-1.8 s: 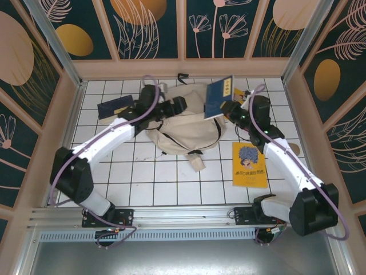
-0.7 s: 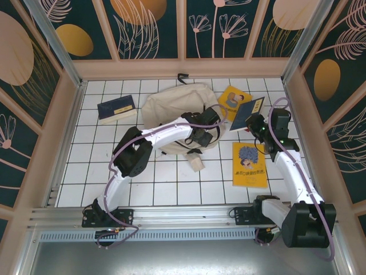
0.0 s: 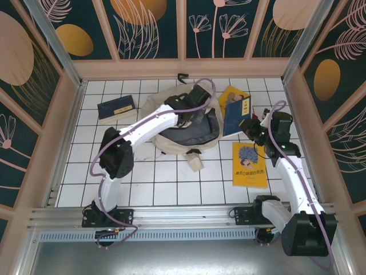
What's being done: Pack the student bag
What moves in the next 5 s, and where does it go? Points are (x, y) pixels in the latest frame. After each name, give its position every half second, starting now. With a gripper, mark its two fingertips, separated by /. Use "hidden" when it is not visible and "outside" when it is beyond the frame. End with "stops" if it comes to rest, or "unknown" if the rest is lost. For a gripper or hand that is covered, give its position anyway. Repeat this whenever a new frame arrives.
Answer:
beige backpack: (182, 119) (183, 119) (183, 119) (183, 119) (183, 119) (182, 119) (181, 119) (179, 120) (176, 124) (173, 125) (172, 125)
thin blue book: (237, 116) (204, 127) hidden hidden hidden hidden hidden hidden hidden hidden hidden
yellow book with blue-haired figure: (249, 164) (249, 164) (249, 164) (249, 164) (249, 164) (249, 164) (249, 164) (249, 164) (249, 164) (246, 165) (236, 165)
robot's left gripper: (194, 113)/(194, 113) (191, 95)/(191, 95) (192, 94)/(192, 94) (190, 93)/(190, 93) (189, 93)/(189, 93) (188, 93)/(188, 93) (188, 93)/(188, 93) (185, 101)/(185, 101) (175, 125)/(176, 125) (181, 123)/(195, 124) (212, 147)/(223, 147)
robot's right gripper: (241, 124)/(242, 125) (211, 134)/(212, 134) (190, 124)/(191, 125) (182, 110)/(183, 111) (180, 108)/(181, 109) (177, 110)/(178, 112) (185, 108)/(190, 113) (199, 127)/(205, 132) (247, 131)/(256, 140) (257, 150)/(269, 163) (241, 153)/(251, 165)

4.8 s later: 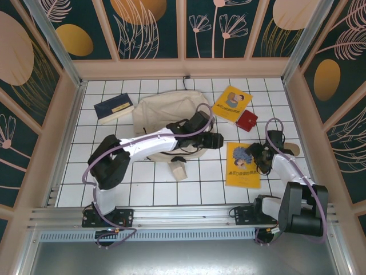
yellow book with blue-haired figure: (242, 165) (227, 166) (225, 166) (225, 164) (224, 160) (223, 151) (220, 139) (212, 118) (204, 96) (199, 91) (201, 95)
robot's left gripper: (208, 141)/(220, 142) (211, 154)/(222, 154) (209, 160)/(219, 160) (210, 160)/(219, 159) (217, 156)/(224, 155) (220, 155)/(222, 154) (211, 128)/(213, 128) (201, 97)/(203, 96) (194, 91)/(196, 90) (190, 93)/(191, 91) (189, 95)/(191, 91)
robot's right gripper: (249, 152)/(259, 165) (235, 158)/(243, 167) (235, 161)/(241, 167) (234, 161)/(240, 166) (234, 161)/(239, 167) (233, 159)/(238, 165) (229, 135)/(239, 145) (219, 110)/(221, 122) (214, 105)/(213, 117) (217, 96)/(213, 104) (213, 101)/(212, 102)

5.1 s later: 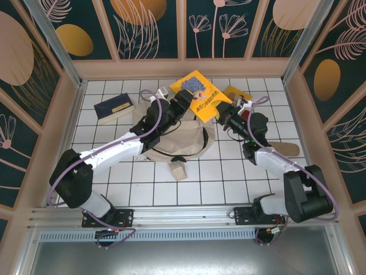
beige backpack: (173, 125) (173, 125) (173, 125) (173, 125) (174, 125) (175, 124) (177, 124) (178, 123) (179, 122) stops
yellow book with blue-haired figure: (201, 96) (224, 105) (232, 121) (235, 122) (233, 122) (223, 123) (214, 125) (209, 125) hidden hidden hidden
robot's left gripper: (186, 100)/(190, 92) (169, 120)/(187, 118) (179, 135)/(195, 144) (175, 140)/(189, 151) (176, 138)/(180, 141) (177, 123)/(177, 123) (178, 92)/(178, 92) (183, 90)/(183, 90) stops
robot's right gripper: (213, 103)/(213, 105) (230, 110)/(231, 112) (236, 124)/(237, 126) (238, 126)/(239, 128) (238, 125)/(239, 127) (237, 125)/(238, 127) (224, 123)/(226, 125) (208, 134)/(209, 135) (191, 121)/(193, 123) (181, 110)/(182, 111) (179, 106)/(180, 109)

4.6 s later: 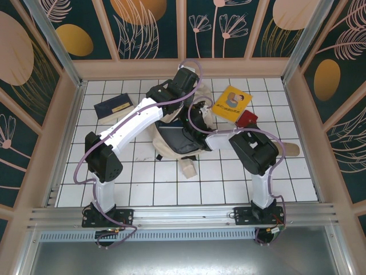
thick navy book: (114, 108) (114, 108) (114, 108) (114, 108) (114, 108) (114, 108) (114, 108) (115, 108) (118, 118) (120, 130) (122, 137)
robot's left gripper: (183, 90)/(183, 90) (182, 89)/(182, 89) (182, 89)/(182, 89) (180, 88)/(184, 90) (163, 87)/(182, 91) (119, 94)/(139, 92) (106, 105)/(124, 100) (107, 115)/(121, 105) (114, 126)/(125, 113) (125, 150)/(136, 136) (109, 140)/(124, 126)
robot's right gripper: (181, 109)/(182, 111) (178, 105)/(181, 111) (180, 110)/(185, 123) (184, 121)/(191, 134) (217, 127)/(227, 140) (218, 121)/(231, 131) (211, 116)/(225, 127) (210, 116)/(223, 127) (209, 116)/(223, 126) (204, 115)/(216, 124) (174, 113)/(188, 120)

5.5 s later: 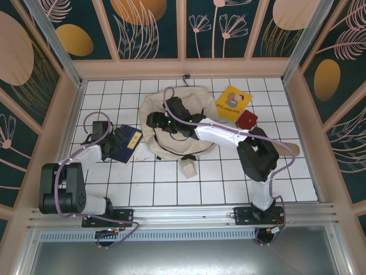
thick navy book: (125, 144) (127, 145) (128, 150) (127, 151) (127, 151) (132, 151) (137, 152) (136, 147) (123, 136) (123, 121) (127, 104)
robot's left gripper: (108, 150)/(121, 136) (113, 156)/(125, 142) (115, 163)/(126, 148) (107, 157)/(121, 143) (111, 160)/(125, 147) (120, 161)/(132, 149) (128, 160)/(137, 149) (130, 149)/(133, 145) (119, 143)/(120, 142) (123, 120)/(124, 119) (123, 108)/(124, 107)
robot's right gripper: (149, 121)/(162, 125) (139, 128)/(148, 129) (134, 138)/(141, 138) (138, 142)/(143, 142) (143, 142)/(147, 143) (143, 141)/(147, 141) (143, 140)/(147, 140) (143, 139)/(147, 139) (135, 126)/(145, 127) (146, 118)/(158, 122) (147, 112)/(153, 118)

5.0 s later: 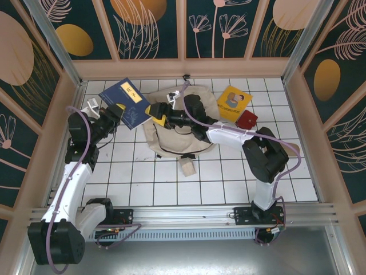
thick navy book: (127, 104) (127, 103) (127, 103) (143, 105) (177, 107) (222, 106) (237, 111) (238, 109) (236, 111) (226, 120) (205, 139)
robot's left gripper: (123, 108)/(124, 107) (122, 106)/(122, 105) (123, 106)/(123, 105) (124, 115)/(125, 105) (130, 122)/(140, 112) (163, 124)/(178, 120) (189, 137)/(201, 141) (192, 141)/(196, 143) (193, 137)/(193, 137) (192, 106)/(192, 106) (195, 96)/(195, 96)
robot's right gripper: (146, 112)/(153, 118) (143, 110)/(146, 117) (142, 108)/(144, 114) (149, 116)/(149, 117) (184, 107)/(185, 108) (229, 114)/(230, 115) (240, 120)/(241, 120) (241, 117)/(242, 118) (239, 119)/(240, 120) (233, 128)/(234, 128) (212, 144)/(213, 145)

